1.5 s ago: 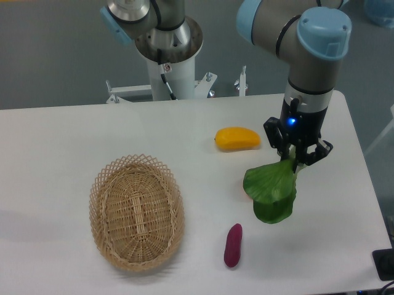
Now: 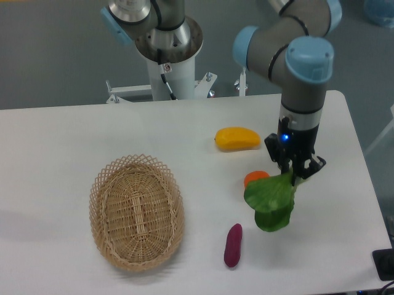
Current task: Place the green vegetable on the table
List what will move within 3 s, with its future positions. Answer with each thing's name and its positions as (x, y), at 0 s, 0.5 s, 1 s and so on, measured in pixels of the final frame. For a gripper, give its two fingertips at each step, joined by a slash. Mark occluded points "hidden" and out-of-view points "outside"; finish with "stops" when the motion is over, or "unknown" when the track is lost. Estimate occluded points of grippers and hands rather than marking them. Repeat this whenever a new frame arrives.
green leafy vegetable: (272, 200) (281, 230) (279, 244) (276, 247) stops
gripper: (295, 181)/(284, 174) (305, 216)/(295, 210) (301, 228)/(290, 220) (308, 233)/(279, 213) (321, 240)/(287, 221) (343, 206)/(302, 192) (370, 148)/(328, 134)

